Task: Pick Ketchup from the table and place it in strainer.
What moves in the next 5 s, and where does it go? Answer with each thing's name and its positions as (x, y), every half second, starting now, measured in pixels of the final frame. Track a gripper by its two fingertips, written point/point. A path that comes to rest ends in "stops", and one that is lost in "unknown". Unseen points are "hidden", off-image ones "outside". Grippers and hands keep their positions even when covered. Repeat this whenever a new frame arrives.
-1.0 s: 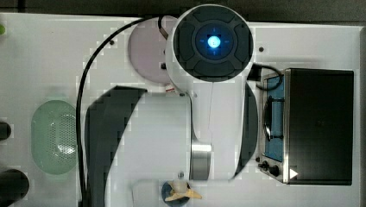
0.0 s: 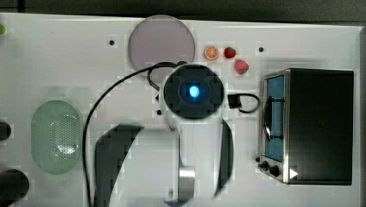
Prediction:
red ketchup bottle: (176, 112) hidden hidden hidden (181, 113) (177, 105) (167, 96) (98, 95) (61, 118) (60, 126) (65, 128)
gripper: (199, 127)/(171, 106) (194, 133)/(167, 126) (191, 116)/(166, 118) (189, 123)/(166, 126) (187, 128)/(168, 130) (188, 127)/(170, 129) (178, 108)/(156, 112) (103, 111)/(79, 114) (60, 142)/(39, 145) (62, 145)/(41, 146) (68, 143)/(40, 143)

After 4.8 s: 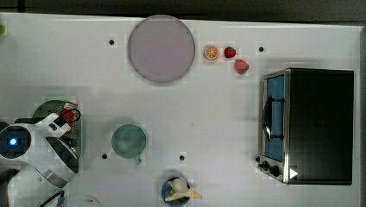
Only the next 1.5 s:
red ketchup bottle: (65, 127) (65, 131) (64, 136) hidden
gripper: (68, 144)/(41, 145) (72, 139)/(44, 138) (84, 124)/(50, 113) (164, 108)/(134, 83)

